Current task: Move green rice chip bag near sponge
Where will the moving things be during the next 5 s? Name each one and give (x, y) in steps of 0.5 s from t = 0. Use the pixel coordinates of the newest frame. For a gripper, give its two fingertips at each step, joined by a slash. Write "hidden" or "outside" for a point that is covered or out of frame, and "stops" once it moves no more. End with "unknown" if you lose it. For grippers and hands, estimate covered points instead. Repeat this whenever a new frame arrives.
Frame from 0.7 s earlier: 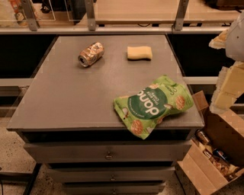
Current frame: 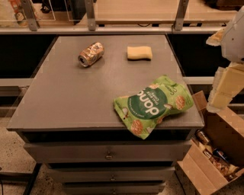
green rice chip bag: (152, 105) (152, 105) (152, 105) (152, 105) (152, 105) (152, 104) (151, 102) (150, 97) (154, 88) (160, 78) (161, 70)
robot gripper with yellow fingers: (207, 42)/(210, 110) (188, 50)/(200, 112) (169, 59)/(189, 114) (161, 68)/(185, 118) (157, 77)/(179, 118) (157, 84)/(173, 115) (159, 86)/(168, 107) (158, 83)/(165, 101) (162, 76)/(168, 91) (167, 68)/(172, 80) (169, 62)/(173, 73)

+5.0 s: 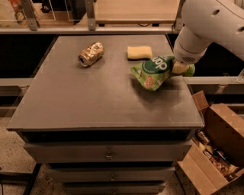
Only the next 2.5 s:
green rice chip bag: (161, 70) (159, 68) (156, 65) (156, 67) stops
robot gripper with yellow fingers: (169, 62)/(173, 73) (166, 61)/(169, 71) (163, 59)/(166, 69) (161, 58)/(164, 72) (161, 51)/(165, 79) (172, 47)/(177, 80)

